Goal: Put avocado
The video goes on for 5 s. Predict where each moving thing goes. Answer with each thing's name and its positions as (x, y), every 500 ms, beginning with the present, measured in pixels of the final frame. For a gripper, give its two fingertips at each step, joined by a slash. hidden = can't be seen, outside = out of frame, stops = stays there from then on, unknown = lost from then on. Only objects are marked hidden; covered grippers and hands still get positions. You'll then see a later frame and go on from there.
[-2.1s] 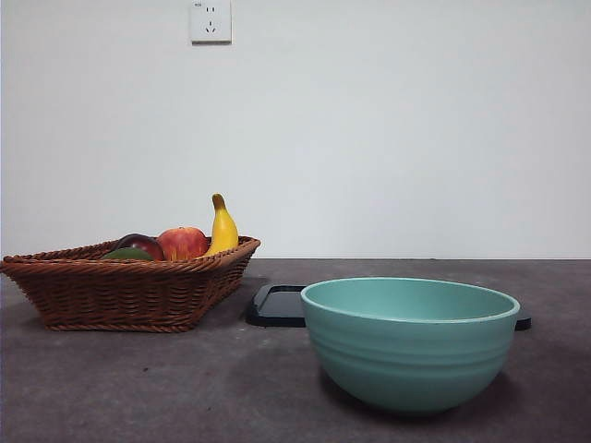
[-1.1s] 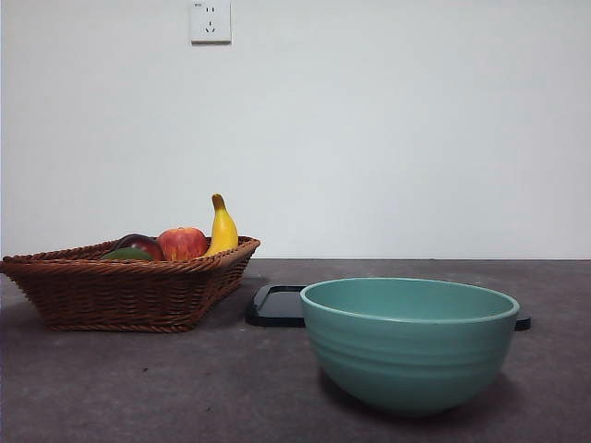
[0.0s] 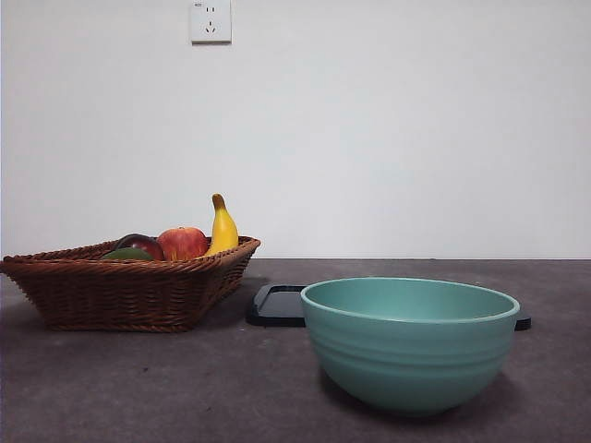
green avocado: (127, 272) (127, 272) (127, 272) (127, 272) (126, 272) (123, 272) (132, 241) (164, 156) (278, 84) (386, 221) (410, 312)
left gripper: outside outside (33, 114)/(94, 77) (80, 189)/(140, 176) (93, 253)/(152, 249) (95, 274)/(146, 273) (110, 239)/(153, 240) (134, 147)/(187, 150) (238, 83)/(308, 65) (347, 213)/(423, 211) (371, 292)/(444, 303)

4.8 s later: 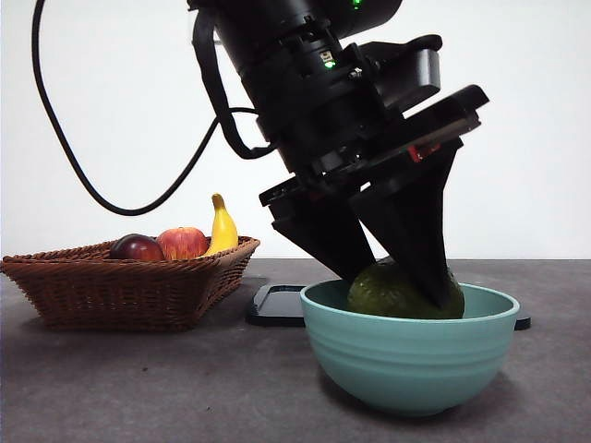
green avocado: (405, 301) (418, 330) (421, 332) (421, 332) (421, 332) (421, 332) (405, 323) (369, 294) (372, 280) (373, 273) (372, 274)
teal bowl: (410, 344) (411, 345) (412, 345) (412, 345) (412, 345) (412, 345) (402, 337) (378, 309) (375, 287) (373, 278) (373, 280)
left gripper: (368, 289)/(441, 305) (377, 298)/(449, 301) (240, 98)/(302, 84) (95, 39)/(117, 29) (42, 42)/(47, 38) (44, 41)/(49, 37) (50, 39)/(56, 34) (52, 39)/(57, 34) (52, 39)/(57, 34) (53, 38)/(59, 33) (66, 31)/(71, 26)
right gripper: outside outside outside (555, 20)/(589, 78) (487, 120)/(545, 171) (422, 273)/(465, 284) (422, 298)/(435, 301) (421, 277)/(430, 278) (416, 268)/(423, 269) (411, 220)/(427, 223) (426, 89)/(454, 103)

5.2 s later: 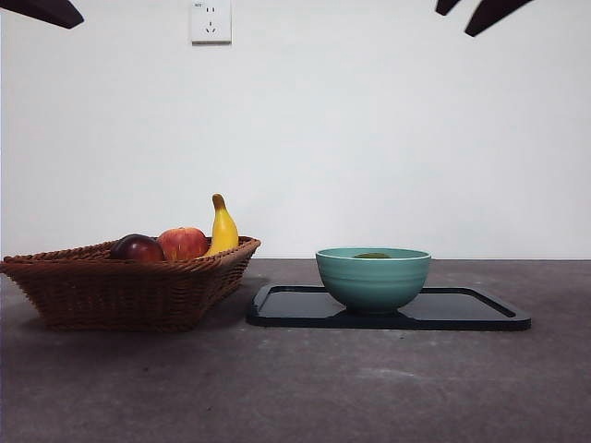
right gripper: (440, 13)/(470, 34) (510, 53)/(531, 74) (520, 48)/(530, 57) (521, 48)/(530, 57) (521, 48)/(530, 57) (521, 48)/(530, 57) (521, 48)/(530, 57) (521, 48)/(530, 57) (546, 10)/(555, 19) outside outside

